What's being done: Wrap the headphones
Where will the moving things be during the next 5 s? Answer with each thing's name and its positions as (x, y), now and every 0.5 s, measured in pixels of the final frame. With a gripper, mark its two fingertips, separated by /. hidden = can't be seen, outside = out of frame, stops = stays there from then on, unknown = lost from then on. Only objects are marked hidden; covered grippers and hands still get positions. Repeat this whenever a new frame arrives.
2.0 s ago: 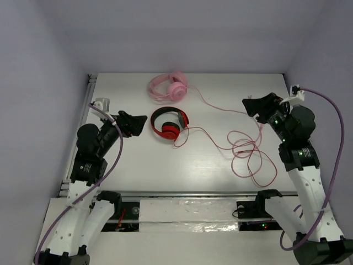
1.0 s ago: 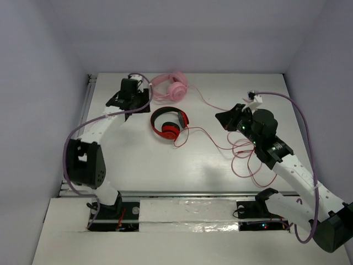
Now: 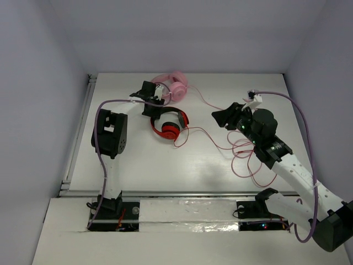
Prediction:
red and black wired headphones: (169, 123) (172, 127) (173, 120) (169, 111) (170, 108) (170, 104) (157, 95) (152, 92) (151, 98) (170, 123) (181, 144)
robot's left gripper: (154, 116)/(159, 118) (157, 119)/(158, 119) (159, 111)/(159, 112) (152, 105)/(153, 105) (152, 101)/(153, 101) (154, 97)/(154, 97) (148, 94)/(148, 94) (143, 98)/(143, 98) (126, 103)/(126, 103) (149, 121)/(150, 121) (162, 133)/(163, 133)
robot's right gripper: (213, 112)/(220, 112) (218, 111)/(220, 111) (203, 121)/(209, 117) (200, 124)/(209, 117) (202, 123)/(210, 119) (203, 123)/(203, 123) (206, 119)/(206, 119) (181, 132)/(181, 132) (174, 151)/(174, 151) (179, 150)/(179, 150) (192, 141)/(192, 141)

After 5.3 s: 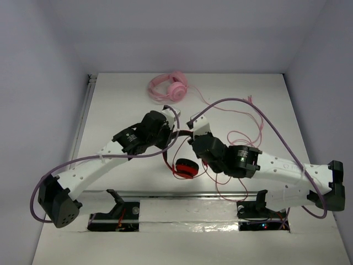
red and black wired headphones: (185, 156) (182, 154) (184, 157) (182, 145) (180, 133) (181, 126) (183, 122) (183, 123) (184, 123) (185, 122) (188, 125)
robot's left gripper: (169, 139)/(169, 139) (166, 136)/(166, 137) (170, 141)/(170, 141) (163, 129)/(163, 130) (160, 118)/(160, 118) (161, 115)/(162, 115) (161, 111)/(161, 111) (162, 116)/(162, 116) (163, 114)/(164, 114) (165, 112)/(165, 112) (169, 115)/(169, 115)
robot's right gripper: (196, 137)/(196, 137) (198, 135)/(202, 133) (197, 130)/(210, 126) (221, 121)/(221, 121) (194, 143)/(205, 138) (202, 141)/(203, 140) (199, 149)/(202, 144) (198, 142)/(200, 139) (200, 139)/(200, 139) (203, 139)/(203, 139) (203, 135)/(203, 135)

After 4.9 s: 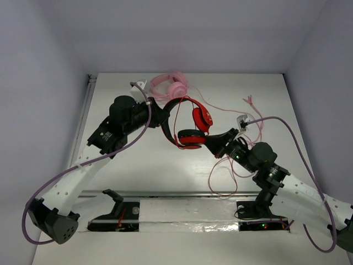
red and black wired headphones: (188, 124) (187, 128) (185, 132) (183, 130) (180, 126) (179, 124) (178, 123) (176, 118) (172, 115) (175, 132) (178, 148)
robot's left gripper: (168, 113)/(169, 113) (170, 128)/(171, 128) (169, 128)/(169, 128) (164, 124)/(164, 124) (161, 122)/(161, 122) (159, 119)/(160, 119) (159, 118)/(159, 118) (160, 111)/(160, 111) (147, 113)/(147, 112) (152, 124)/(152, 124) (157, 141)/(157, 141)
robot's right gripper: (202, 136)/(202, 136) (201, 132)/(202, 132) (197, 140)/(204, 137) (198, 152)/(207, 146) (198, 149)/(206, 146) (197, 148)/(211, 145) (196, 152)/(205, 149) (195, 152)/(195, 152) (187, 163)/(187, 163) (182, 162)/(182, 162) (188, 147)/(188, 147)

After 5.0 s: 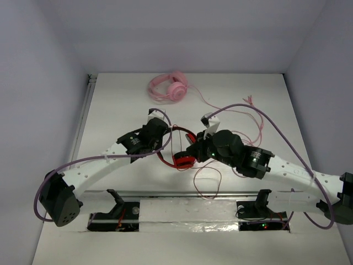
red and black wired headphones: (178, 148) (180, 143) (181, 137) (181, 137) (179, 136) (176, 132) (177, 130) (176, 115) (175, 108) (175, 121) (179, 149)
robot's left gripper: (157, 140)/(157, 141) (159, 132)/(159, 132) (158, 123)/(159, 124) (158, 125)/(159, 125) (157, 123)/(157, 123) (153, 120)/(154, 120) (155, 117)/(155, 117) (151, 101)/(152, 101) (150, 106)/(151, 106) (148, 117)/(148, 117) (155, 143)/(156, 143)
robot's right gripper: (188, 147)/(188, 147) (199, 155)/(207, 152) (195, 163)/(205, 159) (190, 165)/(200, 161) (196, 157)/(196, 157) (219, 147)/(219, 147) (214, 149)/(214, 149) (193, 159)/(193, 159) (179, 167)/(179, 167) (182, 163)/(182, 163) (186, 153)/(186, 153)

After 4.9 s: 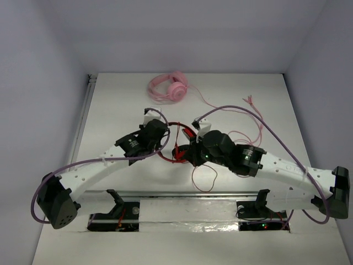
red and black wired headphones: (178, 143) (182, 158) (185, 162) (184, 156) (183, 152) (184, 143) (185, 136) (186, 123) (190, 120) stops
robot's left gripper: (154, 137)/(154, 137) (165, 146)/(165, 146) (169, 147)/(169, 147) (166, 140)/(166, 140) (167, 134)/(167, 134) (167, 126)/(167, 127) (167, 120)/(167, 120) (166, 108)/(167, 109) (170, 105)/(171, 105) stops
robot's right gripper: (184, 154)/(184, 154) (192, 149)/(194, 148) (198, 142)/(201, 141) (204, 135)/(213, 134) (206, 139)/(217, 138) (195, 146)/(206, 144) (199, 148)/(199, 148) (196, 154)/(197, 153) (190, 148)/(202, 145) (189, 141)/(201, 138) (191, 133)/(193, 132)

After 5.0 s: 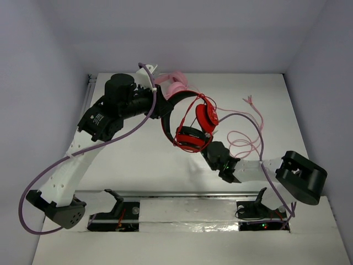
red and black wired headphones: (191, 122) (193, 112) (185, 93) (180, 101) (182, 126) (187, 157) (187, 173) (191, 176) (191, 171) (189, 165) (187, 160)
robot's left gripper: (172, 106)/(173, 106) (173, 99)/(174, 99) (166, 84)/(166, 84) (155, 96)/(156, 96) (157, 126)/(158, 126) (166, 149)/(167, 149) (170, 156)/(170, 157) (176, 159)/(177, 160) (176, 153)/(176, 154) (170, 144)/(171, 145) (172, 142)/(173, 143)
robot's right gripper: (191, 133)/(193, 132) (191, 139)/(191, 139) (185, 165)/(185, 165) (168, 190)/(168, 190) (174, 188)/(174, 188) (186, 162)/(186, 162) (187, 163)/(187, 163) (205, 145)/(205, 145) (211, 140)/(211, 140) (204, 131)/(207, 131) (202, 129)/(213, 131)

